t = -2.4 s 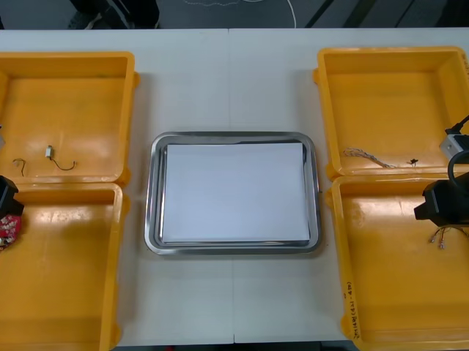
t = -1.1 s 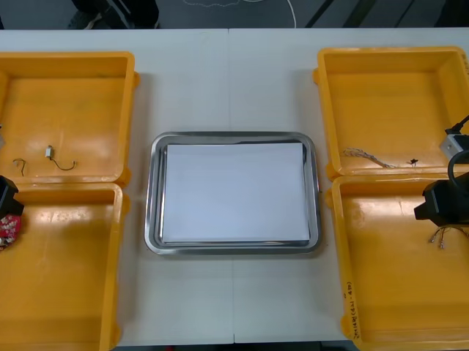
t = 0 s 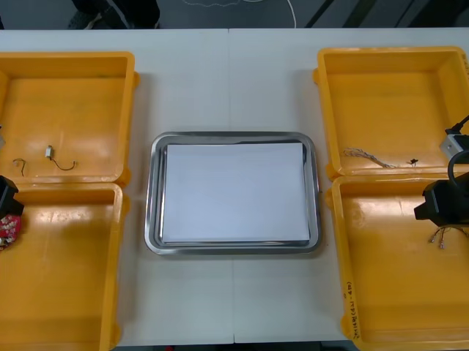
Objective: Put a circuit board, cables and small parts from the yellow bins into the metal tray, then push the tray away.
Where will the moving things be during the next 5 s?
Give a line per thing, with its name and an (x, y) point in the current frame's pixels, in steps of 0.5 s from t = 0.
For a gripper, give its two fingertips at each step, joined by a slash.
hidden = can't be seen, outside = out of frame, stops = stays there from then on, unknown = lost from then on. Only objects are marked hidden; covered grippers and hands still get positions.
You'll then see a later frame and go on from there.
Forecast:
robot's left gripper: (23, 211)/outside (23, 211)/outside (23, 211)/outside (23, 211)/outside (23, 211)/outside (27, 218)/(1, 216) (27, 226)/(9, 212) (19, 232)/(7, 215) (4, 229)/(2, 206) (5, 236)/outside (0, 245)/outside
robot's right gripper: (412, 216)/(439, 216) (412, 216)/(439, 216) (412, 216)/(439, 216) (412, 216)/(439, 216) (412, 216)/(439, 216) (415, 222)/(442, 223) (420, 222)/(448, 229) (436, 238)/(464, 247) (448, 232)/outside (447, 234)/outside (438, 233)/(462, 246)

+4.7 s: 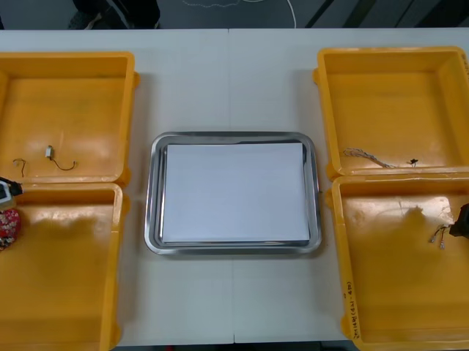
round red circuit board: (2, 228) (2, 228) (2, 228) (2, 228) (2, 228) (4, 228) (3, 232) (1, 238) (1, 246) (18, 262) (37, 268)
multicolored cable with white connectors: (462, 237) (462, 237) (462, 237) hidden hidden hidden hidden (449, 246) (423, 254) hidden (410, 262)
robot's left gripper: (2, 244)/outside outside outside (8, 251)/(1, 230) (11, 251)/(3, 230) (14, 251)/(7, 231) (11, 244)/(9, 239) (2, 258)/(1, 252) outside (16, 282)/(15, 275) (36, 289)/(35, 283)
robot's right gripper: (446, 233)/outside (432, 234)/(455, 247) (427, 235)/(450, 249) (420, 238)/(441, 252) (420, 242)/(440, 256) (430, 248)/(433, 250) (428, 254)/(431, 256) (413, 255)/(415, 257) (388, 253)/(390, 255) (370, 266)/(372, 269) (366, 261)/(383, 279)

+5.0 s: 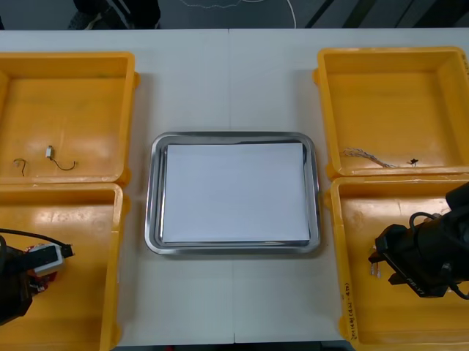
robot's left gripper: (36, 289)/(35, 283) (38, 299)/(35, 276) (23, 296)/(19, 270) (7, 288)/(4, 262) (12, 282)/(6, 258) (17, 279)/(10, 256) (19, 287)/(13, 264) (26, 297)/(20, 274) (22, 297)/(16, 274) stops
robot's right gripper: (366, 261)/(383, 279) (370, 260)/(391, 279) (394, 265)/(419, 269) (405, 264)/(426, 256) (408, 248)/(426, 234) (402, 254)/(420, 239) (393, 258)/(409, 243) (390, 263)/(405, 247) (392, 265)/(407, 249) (390, 263)/(403, 246) (394, 250)/(395, 249)

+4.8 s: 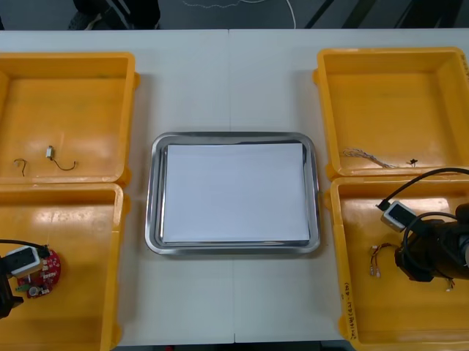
round red circuit board: (38, 272) (38, 272) (36, 271) (36, 268) (31, 261) (29, 250) (6, 233) (1, 206) (14, 173) (62, 166) (103, 162)
multicolored cable with white connectors: (410, 261) (410, 263) (418, 262) (426, 258) (414, 246) (382, 229) (361, 215) (352, 207) (346, 203) stops
robot's left gripper: (22, 298)/(16, 275) (30, 300)/(22, 277) (26, 290)/(25, 287) (26, 289)/(25, 286) (21, 282)/(20, 278) (17, 272)/(17, 269) outside outside (19, 202)/(15, 200) (72, 196)/(68, 195) (103, 191)/(99, 191)
robot's right gripper: (393, 252)/(396, 249) (394, 250)/(394, 249) (411, 254)/(411, 254) (424, 249)/(424, 249) (412, 237)/(412, 237) (385, 220)/(386, 220) (364, 205)/(365, 205) (357, 200)/(358, 200) (352, 195)/(353, 195) stops

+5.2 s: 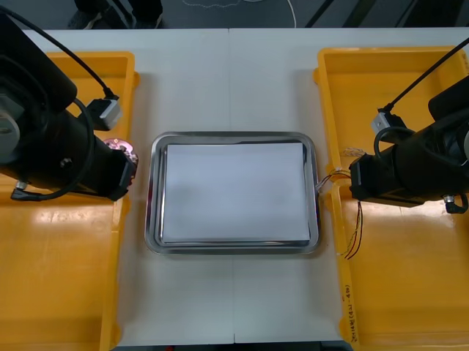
round red circuit board: (115, 162) (149, 176) hidden hidden hidden hidden hidden hidden (191, 213) stops
multicolored cable with white connectors: (345, 203) (345, 203) (345, 203) (345, 203) (345, 203) (345, 203) (345, 204) (344, 205) (343, 206) (337, 204) (328, 201)
robot's left gripper: (120, 192)/(116, 191) (159, 202)/(156, 202) (184, 215)/(180, 215) (189, 227)/(185, 226) (195, 233)/(192, 232) (201, 235)/(197, 234) (211, 234)/(189, 232) (210, 219)/(185, 215) (170, 198)/(144, 193) (123, 168)/(95, 165) (81, 147)/(52, 152)
robot's right gripper: (351, 195)/(351, 196) (350, 195)/(351, 196) (350, 195)/(351, 195) (350, 195)/(351, 196) (350, 195)/(351, 196) (350, 195)/(351, 196) (350, 195)/(351, 196) (350, 195)/(351, 196) (348, 195)/(348, 195) (342, 197)/(343, 197) (324, 194)/(324, 193)

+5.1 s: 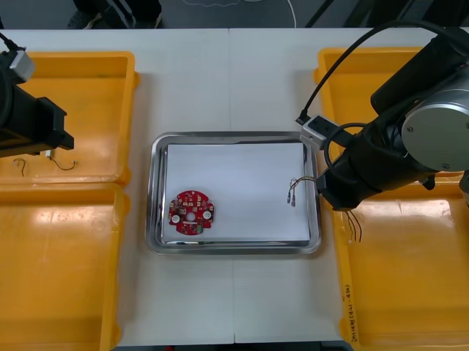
multicolored cable with white connectors: (326, 200) (312, 197) (291, 208) (274, 215) (260, 215) (261, 217) (262, 222) stops
robot's left gripper: (74, 147)/(45, 151) (55, 149)/(28, 149) (31, 145)/(2, 148) (17, 143)/outside (6, 143)/outside (15, 148)/outside (20, 157)/outside (29, 161)/(8, 157) (35, 164)/(15, 160) (37, 169)/(17, 167) (30, 167)/(29, 167)
robot's right gripper: (321, 192)/(322, 191) (303, 190)/(303, 190) (281, 201)/(281, 200) (263, 206)/(263, 206) (250, 208)/(250, 207) (250, 210)/(250, 209) (251, 214)/(251, 213) (250, 218)/(251, 210) (248, 224)/(251, 203) (261, 203)/(264, 182) (274, 174)/(281, 155)

